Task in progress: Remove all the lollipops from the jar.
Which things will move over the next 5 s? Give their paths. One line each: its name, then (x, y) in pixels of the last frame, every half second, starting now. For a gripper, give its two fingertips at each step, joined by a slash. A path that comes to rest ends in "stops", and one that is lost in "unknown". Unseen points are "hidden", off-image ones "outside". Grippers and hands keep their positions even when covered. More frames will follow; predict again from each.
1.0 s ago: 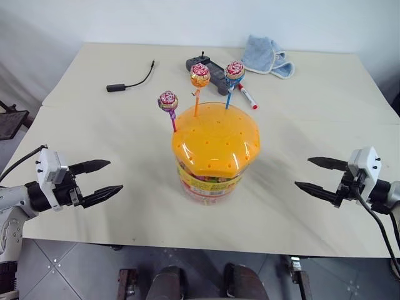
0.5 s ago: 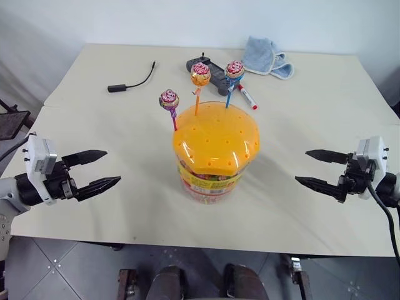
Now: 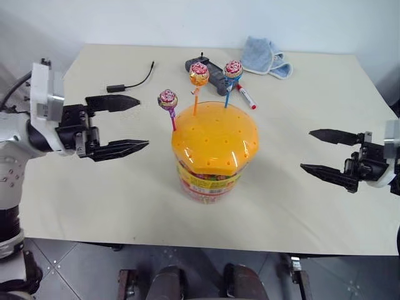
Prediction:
purple lollipop: (170, 107) (170, 107) (162, 92) (126, 59) (89, 152) (79, 169) (77, 166) hidden hidden hidden (79, 165)
orange lollipop: (199, 84) (199, 84) (199, 84) (199, 84) (199, 84) (199, 84) (199, 84) (199, 84) (212, 64) (170, 59) (119, 141)
blue lollipop: (233, 79) (233, 79) (231, 79) (227, 79) (233, 79) (233, 79) (233, 79) (233, 76) (235, 71) stops
left gripper: (141, 103)/(149, 142) (168, 110)/(172, 131) (177, 99)/(178, 104) (139, 65)/(141, 70) (96, 153)/(97, 156) (97, 157)/(99, 161) (150, 86)/(164, 114) (212, 82)/(210, 118) (214, 79)/(216, 84) (174, 68)/(175, 73) (118, 146)/(120, 149)
right gripper: (309, 133)/(300, 165) (313, 124)/(303, 159) (317, 117)/(305, 152) (319, 108)/(307, 144) (306, 109)/(296, 144) (304, 109)/(294, 144) (311, 103)/(302, 141) (314, 113)/(306, 154) (325, 112)/(311, 152) (318, 107)/(307, 146) (308, 106)/(299, 143)

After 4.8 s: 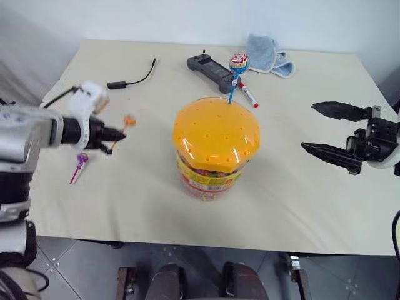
orange lollipop: (124, 129) (111, 159) hidden hidden hidden hidden hidden (111, 159) (111, 159) (109, 159) (106, 160)
blue lollipop: (236, 74) (236, 74) (236, 74) (236, 74) (236, 74) (239, 66) (237, 29) (179, 33) (98, 102) (62, 137) (58, 148)
candy jar with orange lid: (214, 147) (214, 147) (214, 147) (214, 147) (214, 147) (221, 145) (225, 145) stops
left gripper: (124, 134)/(126, 136) (109, 165)/(111, 168) (151, 130)/(151, 146) (192, 95)/(191, 123) (231, 67)/(229, 104) (247, 71)/(246, 87) (246, 40)/(246, 45) (186, 41)/(187, 45) (101, 106)/(103, 110) (83, 122)/(90, 133) (109, 106)/(126, 129)
right gripper: (311, 106)/(301, 144) (304, 105)/(296, 142) (315, 106)/(306, 146) (326, 108)/(317, 151) (337, 110)/(325, 155) (344, 111)/(327, 154) (342, 107)/(323, 150) (335, 103)/(319, 145) (323, 100)/(312, 142) (319, 101)/(311, 143) (320, 105)/(314, 147)

